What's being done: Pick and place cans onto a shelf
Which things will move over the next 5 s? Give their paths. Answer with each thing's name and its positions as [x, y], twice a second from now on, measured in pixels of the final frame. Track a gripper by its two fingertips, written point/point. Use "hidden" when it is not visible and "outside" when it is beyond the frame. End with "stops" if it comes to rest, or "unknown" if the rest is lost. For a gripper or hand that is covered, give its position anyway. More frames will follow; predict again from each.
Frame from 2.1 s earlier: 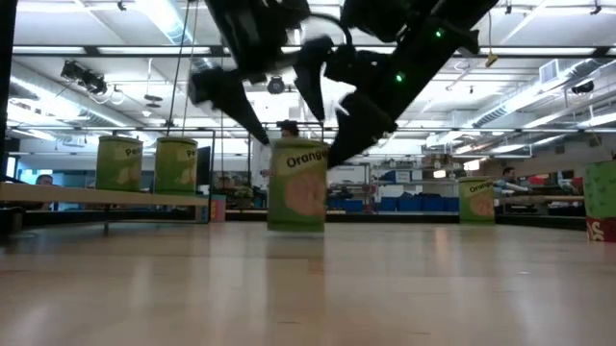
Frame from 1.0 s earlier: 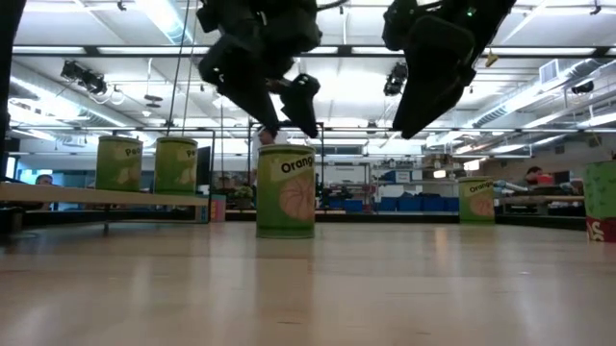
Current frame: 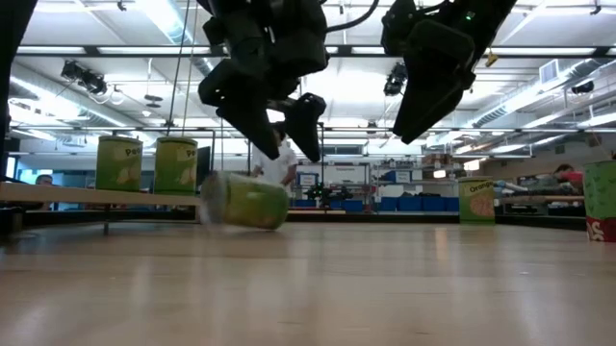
green oranges can: [244, 201] [238, 203] [231, 204] [226, 206] [226, 206] [241, 204] [290, 146] [347, 64] [366, 26] [373, 8] [372, 5]
robot's left gripper: [317, 160]/[277, 157] [260, 127]/[255, 118] [206, 126]/[217, 114] [208, 161]/[213, 164] [203, 192]/[203, 200] [220, 213]/[231, 218] [281, 161]/[290, 165] [333, 65]/[349, 69] [357, 26]/[371, 29] [362, 21]/[376, 21] [357, 17]/[370, 5]
robot's right gripper: [395, 134]/[405, 142] [396, 137]/[403, 142] [386, 100]/[395, 109] [393, 107]/[401, 114] [394, 107]/[402, 115] [394, 108]/[402, 116] [384, 60]/[389, 78] [390, 0]/[400, 33] outside/[388, 19] outside/[385, 22] outside/[381, 18]

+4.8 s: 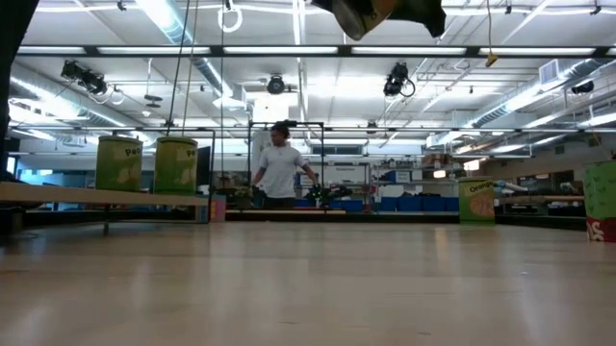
green oranges can: [371, 4] [373, 7] hidden hidden hidden hidden hidden [205, 44] [110, 112] [84, 141] [72, 153]
robot's left gripper: [357, 16]/[370, 7] [359, 17]/[370, 3] [341, 2]/outside outside outside outside outside [209, 48]/[228, 32] [97, 118]/[118, 117] [73, 151]/[96, 152] [70, 153]/[95, 151]
robot's right gripper: outside/[382, 17] outside/[382, 19] outside/[393, 8] outside outside outside outside outside outside stops

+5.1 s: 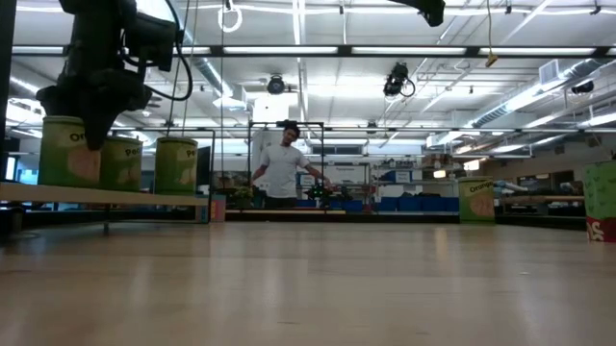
green oranges can: [476, 201] [476, 201] [476, 201] [476, 201] [476, 201] [476, 201] [476, 201] [476, 201] [476, 201] [474, 201] [448, 190]
robot's left gripper: [67, 153]/[93, 151] [68, 123]/[96, 119] [81, 81]/[116, 64] [38, 120]/[62, 117] [56, 132]/[76, 133] [84, 100]/[104, 94] [232, 32]/[244, 13] [250, 37]/[269, 3] [243, 43]/[263, 10] [244, 39]/[262, 5] [232, 33]/[247, 1]
robot's right gripper: outside outside outside outside/[385, 4] outside/[385, 3] outside/[386, 2] [417, 69]/[441, 88] [453, 147]/[489, 149] [456, 175]/[493, 173] [458, 194]/[496, 191] [435, 182]/[463, 181]

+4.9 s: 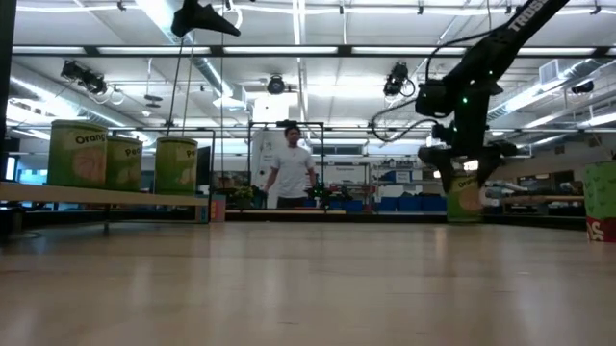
green oranges can: [465, 199] [379, 156] [284, 152] [242, 167] [246, 192] stops
robot's left gripper: [239, 33]/[255, 1] [224, 23]/outside outside outside outside [195, 13]/outside [214, 52]/[221, 24] [228, 64]/[247, 35] [246, 77]/[268, 53] [251, 99]/[263, 88] [231, 124]/[256, 110]
robot's right gripper: [447, 189]/[475, 187] [366, 142]/[388, 148] [257, 115]/[279, 127] [230, 150]/[254, 158] [229, 142]/[256, 154] [295, 39]/[314, 57] [346, 11]/[360, 26] [384, 12]/[388, 24] [420, 3]/[420, 20] [433, 16]/[434, 34] [427, 41]/[429, 60]

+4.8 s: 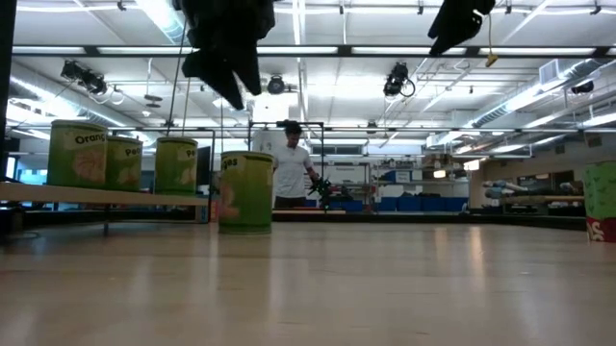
green oranges can: [245, 192] [245, 192] [245, 192] [245, 192] [244, 192] [248, 192] [250, 192] [249, 189] [239, 165] [194, 83] [146, 117]
robot's left gripper: [241, 110]/[258, 96] [234, 141]/[254, 126] [244, 143]/[261, 125] [253, 161]/[269, 147] [246, 150]/[263, 141] [244, 163]/[265, 152] [246, 163]/[272, 148] [246, 178]/[271, 170] [249, 164]/[264, 153] [191, 78]/[178, 56] [154, 120]/[121, 110]
robot's right gripper: [430, 36]/[431, 55] [423, 35]/[425, 56] [418, 30]/[422, 53] [417, 26]/[421, 52] [415, 26]/[420, 52] [414, 27]/[419, 53] [414, 28]/[419, 54] [413, 28]/[419, 55] [413, 28]/[419, 55] [411, 27]/[416, 53] [385, 39]/[395, 68]

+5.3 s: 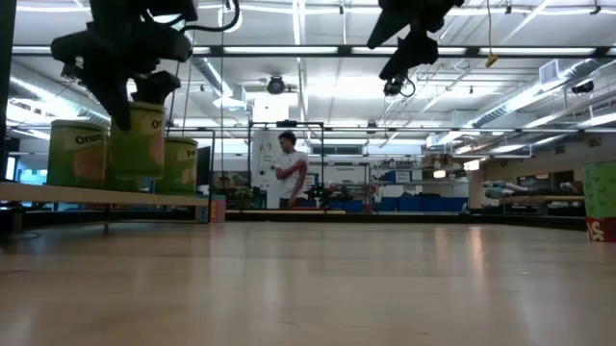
green oranges can: [138, 140] [136, 156] stops
robot's left gripper: [155, 135]/[127, 130] [155, 147]/[127, 146] [162, 147]/[132, 147] [156, 147]/[126, 147] [157, 147]/[125, 147] [156, 147]/[125, 146] [156, 147]/[124, 147] [155, 147]/[125, 146] [157, 147]/[123, 147] [169, 117]/[138, 114] [228, 51]/[222, 20]
robot's right gripper: [369, 48]/[382, 77] [357, 37]/[369, 75] [356, 33]/[369, 74] [356, 33]/[369, 74] [356, 33]/[368, 73] [356, 33]/[368, 73] [357, 33]/[368, 73] [357, 33]/[368, 73] [357, 33]/[368, 73] [358, 31]/[368, 72] [446, 54]/[447, 83]

